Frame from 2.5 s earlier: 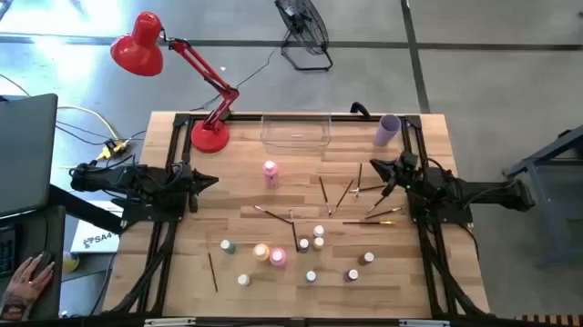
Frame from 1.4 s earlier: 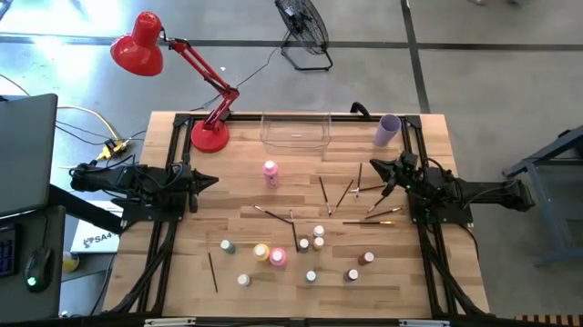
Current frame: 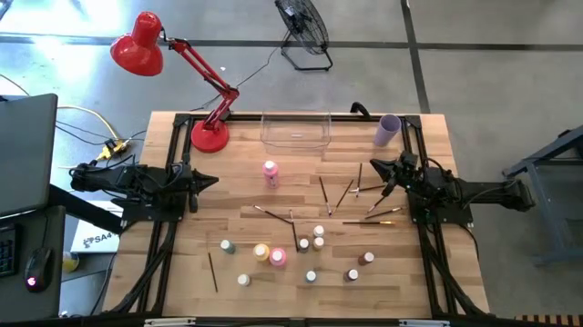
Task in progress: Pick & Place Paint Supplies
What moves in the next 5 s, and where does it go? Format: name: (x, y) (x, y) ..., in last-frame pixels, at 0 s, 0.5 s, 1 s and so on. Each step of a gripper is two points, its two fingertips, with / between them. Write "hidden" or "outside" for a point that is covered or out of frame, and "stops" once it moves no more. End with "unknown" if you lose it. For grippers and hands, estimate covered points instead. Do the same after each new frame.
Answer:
robot's right gripper: (370, 161)/(370, 161) (370, 161)/(370, 161) (370, 161)/(370, 161) (370, 161)/(370, 161) (370, 161)/(370, 161) (370, 161)/(370, 161) (370, 161)/(370, 161) (371, 160)/(371, 160) (370, 162)/(370, 162) (365, 177)/(365, 177) (365, 177)/(365, 177)

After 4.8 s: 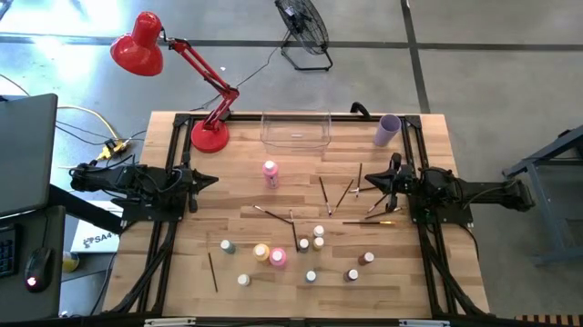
robot's left gripper: (220, 179)/(220, 179) (220, 179)/(220, 179) (220, 171)/(220, 171) (220, 172)/(220, 172) (219, 170)/(219, 170) (232, 174)/(232, 174) (236, 182)/(236, 182) (227, 175)/(227, 175) (236, 178)/(236, 178) (256, 175)/(256, 175) (261, 165)/(261, 165)
robot's right gripper: (365, 177)/(365, 177) (365, 177)/(365, 177) (365, 177)/(365, 177) (365, 177)/(365, 177) (366, 175)/(366, 175) (366, 175)/(366, 175) (361, 178)/(361, 178) (355, 174)/(355, 174) (349, 170)/(349, 170) stops

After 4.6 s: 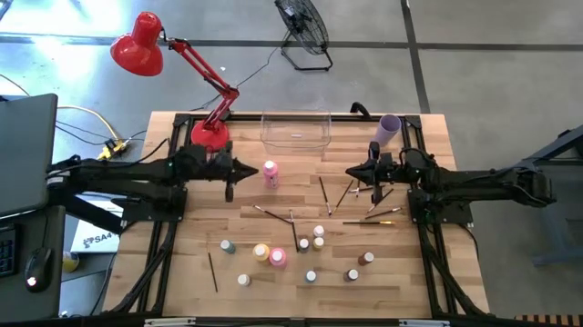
robot's left gripper: (259, 172)/(259, 172) (261, 164)/(261, 164) (259, 168)/(259, 168) (257, 158)/(260, 169) (260, 160)/(263, 173) (271, 162)/(274, 174) (273, 161)/(277, 173) (273, 161)/(276, 174) (272, 161)/(276, 173) (272, 160)/(275, 170) (272, 162)/(275, 168)

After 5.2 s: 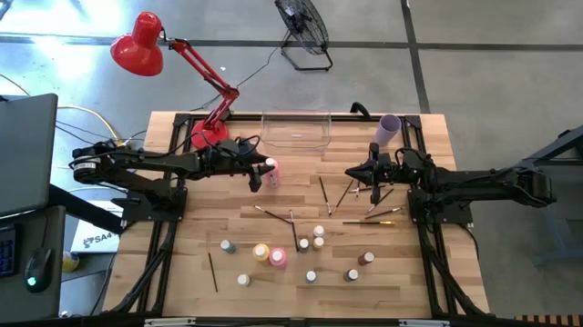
pink paint bottle with white cap: (271, 174) (272, 174) (272, 174) (275, 173) (279, 163) (279, 142) (278, 125) (279, 118) stops
robot's left gripper: (272, 162)/(275, 168) (273, 161)/(276, 168) (273, 162)/(275, 167) (275, 160)/(277, 165) (281, 156)/(283, 162) (277, 127)/(281, 133) (279, 108)/(284, 113) (279, 100)/(285, 104) (279, 103)/(284, 107) (278, 103)/(284, 107) (282, 107)/(287, 110)

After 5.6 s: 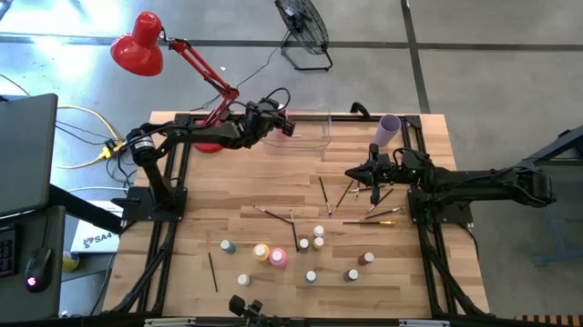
robot's left gripper: (278, 106)/(284, 108) (278, 105)/(284, 108) (276, 107)/(283, 110) (276, 102)/(287, 108) (278, 100)/(289, 106) (292, 101)/(302, 110) (304, 119)/(306, 122) (308, 127)/(308, 128) (292, 153)/(292, 153) (288, 160)/(288, 160) (268, 166)/(268, 166)

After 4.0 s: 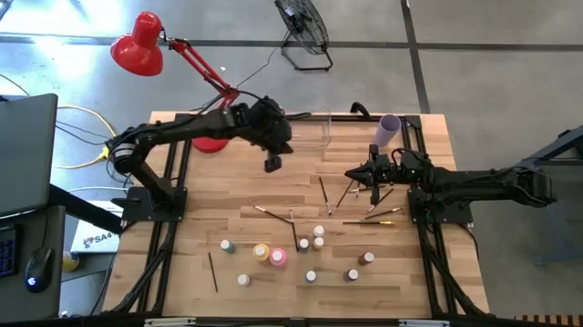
robot's left gripper: (292, 153)/(292, 153) (288, 160)/(288, 160) (268, 166)/(268, 166) (246, 185)/(246, 185) (242, 194)/(242, 194) (253, 212)/(253, 212) (255, 224)/(255, 224) (250, 231)/(250, 231) (252, 237)/(245, 243) (258, 236)/(244, 247) (268, 241)/(254, 252)

